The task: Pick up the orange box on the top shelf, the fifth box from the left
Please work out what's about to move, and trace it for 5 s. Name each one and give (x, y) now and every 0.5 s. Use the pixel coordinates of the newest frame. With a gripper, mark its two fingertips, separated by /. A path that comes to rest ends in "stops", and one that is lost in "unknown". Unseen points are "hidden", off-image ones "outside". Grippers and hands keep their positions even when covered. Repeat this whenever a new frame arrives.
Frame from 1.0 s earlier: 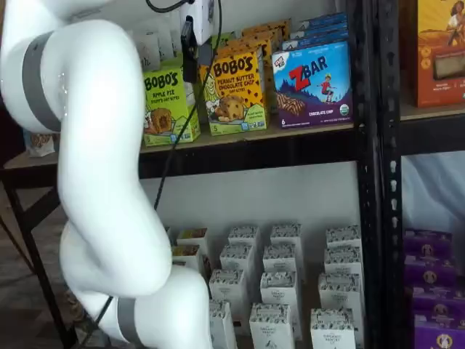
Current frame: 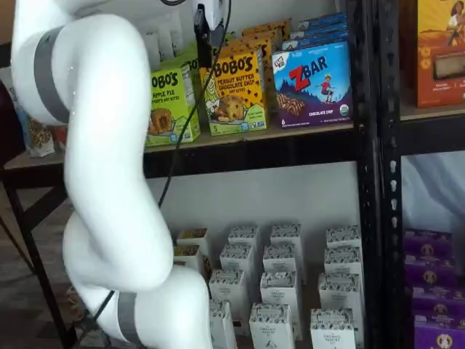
gripper: (207, 64)/(218, 45) (215, 60)/(225, 42) (218, 63)/(227, 45) (219, 70)/(228, 54) (218, 77)/(228, 61) (218, 82)/(228, 66) (218, 86)/(226, 70) (219, 86)/(225, 75) stops

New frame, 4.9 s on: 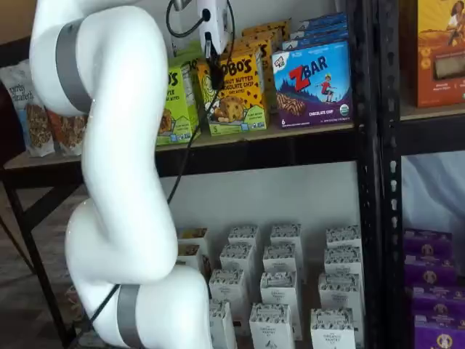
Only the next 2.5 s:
orange Bobo's peanut butter chocolate chip box: (232, 92) (233, 92) (233, 91) (226, 86) (215, 87) (203, 89)
gripper: (221, 84)/(224, 77) (222, 83)/(223, 79) (221, 81)/(223, 78) (212, 76)/(214, 72) (199, 74)/(201, 70) (189, 78)/(192, 75)

